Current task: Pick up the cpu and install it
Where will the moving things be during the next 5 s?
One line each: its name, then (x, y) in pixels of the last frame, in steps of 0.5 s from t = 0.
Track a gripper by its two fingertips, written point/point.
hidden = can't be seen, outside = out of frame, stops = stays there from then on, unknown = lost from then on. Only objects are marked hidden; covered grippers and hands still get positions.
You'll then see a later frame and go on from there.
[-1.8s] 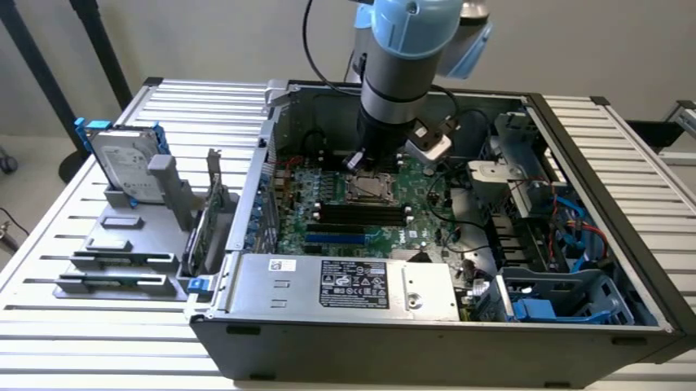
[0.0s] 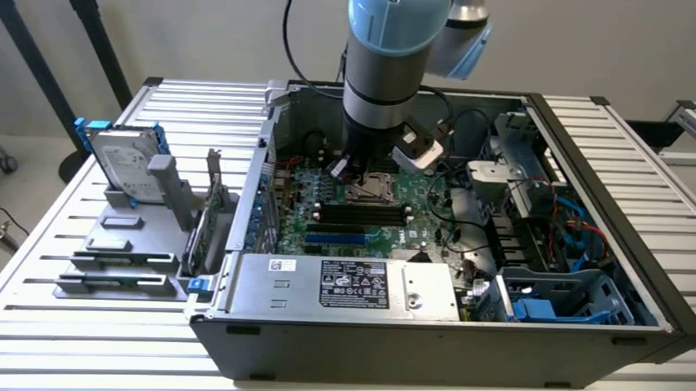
gripper: (360, 181)/(360, 181) (357, 182)/(357, 182) (353, 183)/(354, 183) (351, 184)/(351, 184) (349, 186)/(350, 185) (348, 188)/(348, 187) (346, 189)/(346, 189) stops

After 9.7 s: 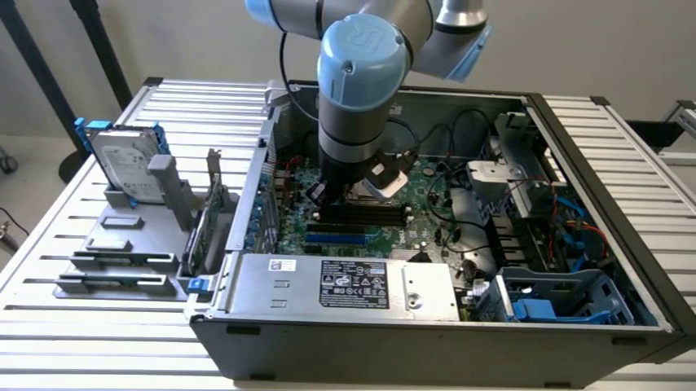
gripper: (340, 198)/(341, 197) (340, 198)/(341, 198) (340, 198)/(341, 198) (341, 194)/(341, 194) (340, 188)/(341, 187) (340, 182)/(340, 182) (338, 179)/(339, 179) (337, 177)/(337, 177) stops

